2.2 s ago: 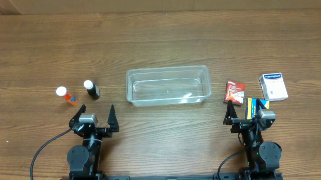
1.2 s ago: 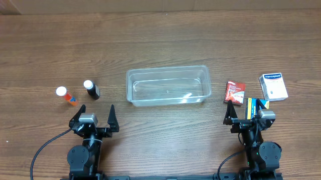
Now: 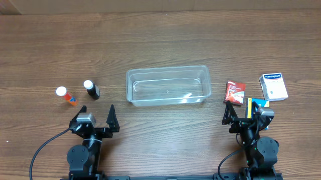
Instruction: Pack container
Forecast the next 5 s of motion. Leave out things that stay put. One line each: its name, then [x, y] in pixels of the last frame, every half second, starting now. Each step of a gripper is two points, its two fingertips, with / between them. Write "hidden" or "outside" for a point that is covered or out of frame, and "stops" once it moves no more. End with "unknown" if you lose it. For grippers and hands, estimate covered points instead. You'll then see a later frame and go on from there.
dark bottle with white cap: [92, 89] [92, 89] [92, 89] [92, 89] [92, 88] [120, 83] [138, 81] [136, 82] stops
left gripper: [85, 105]/[113, 105] [84, 99]/[107, 99] [83, 93]/[101, 93] [83, 88]/[97, 88] [85, 85]/[94, 84] [114, 80]/[124, 79] [133, 79]/[142, 78] [125, 81]/[136, 80] [96, 88]/[109, 82] [70, 94]/[85, 84] [56, 97]/[71, 85]
right gripper: [228, 101]/[254, 102] [231, 102]/[249, 95] [235, 104]/[243, 89] [237, 104]/[241, 86] stops

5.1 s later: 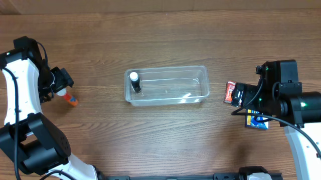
orange tube with white cap: [67, 96] [68, 96] [104, 91] [131, 89] stops
left gripper: [54, 97]/[68, 85] [58, 96]/[66, 88] [96, 92]/[103, 85] [125, 89]/[132, 83] [127, 89]/[136, 84] [123, 87]/[138, 81] [76, 82]/[89, 73] stops
right gripper: [237, 104]/[241, 86] [237, 104]/[241, 86] [237, 104]/[241, 86] [237, 104]/[241, 86] [237, 104]/[241, 86] [237, 104]/[241, 86] [277, 80]/[291, 70] [292, 65]/[312, 67] [277, 76]/[299, 77] [264, 84]/[288, 85] [262, 85]/[285, 87]

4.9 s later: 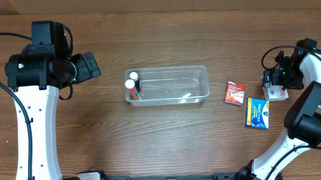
white Hansaplast box: [274, 87] [272, 87] [281, 76] [235, 62] [192, 78] [192, 83] stops
right gripper: [262, 85]/[286, 87] [262, 87]/[283, 87] [271, 75]/[292, 76] [225, 63]/[247, 63] [182, 79]/[202, 79] [182, 83]/[202, 83] [182, 84]/[202, 85] [187, 72]/[208, 73] [252, 94]/[272, 97] [258, 105]/[279, 107] [245, 107]/[268, 110]

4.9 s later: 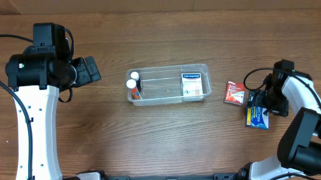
blue and yellow VapoDrops box: [257, 114] [259, 114] [262, 115] [264, 111] [265, 107] [235, 92] [190, 82] [175, 83] [175, 84] [173, 85] [172, 86]
right gripper: [248, 107]/[271, 110] [250, 104]/[271, 108] [256, 99]/[276, 106] [256, 99]/[277, 105] [255, 99]/[277, 104] [223, 89]/[247, 92] [178, 81]/[201, 81] [164, 81]/[185, 81] [164, 83]/[185, 83] [162, 84]/[184, 86] [185, 72]/[209, 78]

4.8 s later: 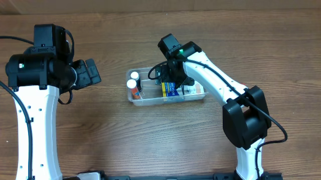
small red box: [235, 93] [235, 93] [235, 93] [233, 89] [223, 68] [168, 83] [153, 89] [152, 91] [152, 91] [151, 91] [149, 91]
left gripper: [78, 88]/[91, 78] [78, 89]/[91, 79] [78, 89]/[91, 79] [78, 89]/[91, 79] [78, 89]/[91, 79] [78, 89]/[91, 79] [78, 89]/[91, 79] [78, 89]/[91, 79] [78, 89]/[91, 79] [79, 86]/[92, 77] [82, 74]/[98, 68]
right gripper: [159, 84]/[184, 90] [238, 49]/[258, 54] [224, 91]/[246, 95] [224, 87]/[243, 91] [213, 67]/[233, 69] [159, 83]/[177, 83] [144, 90]/[162, 90] [155, 75]/[173, 75] [211, 59]/[228, 62] [216, 80]/[230, 84] [223, 61]/[240, 65]

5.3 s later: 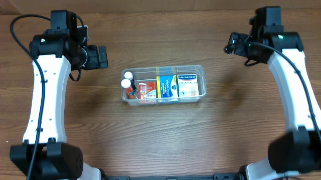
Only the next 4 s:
left gripper: [84, 66]/[102, 62] [69, 104]/[104, 101] [63, 127]/[108, 127] [63, 129]/[109, 129] [63, 129]/[109, 129] [63, 128]/[109, 128] [67, 124]/[110, 124] [76, 115]/[113, 116] [85, 105]/[116, 107]
right gripper: [227, 50]/[246, 53] [239, 103]/[245, 85] [240, 110]/[262, 105] [233, 103]/[263, 103] [224, 102]/[253, 97] stops

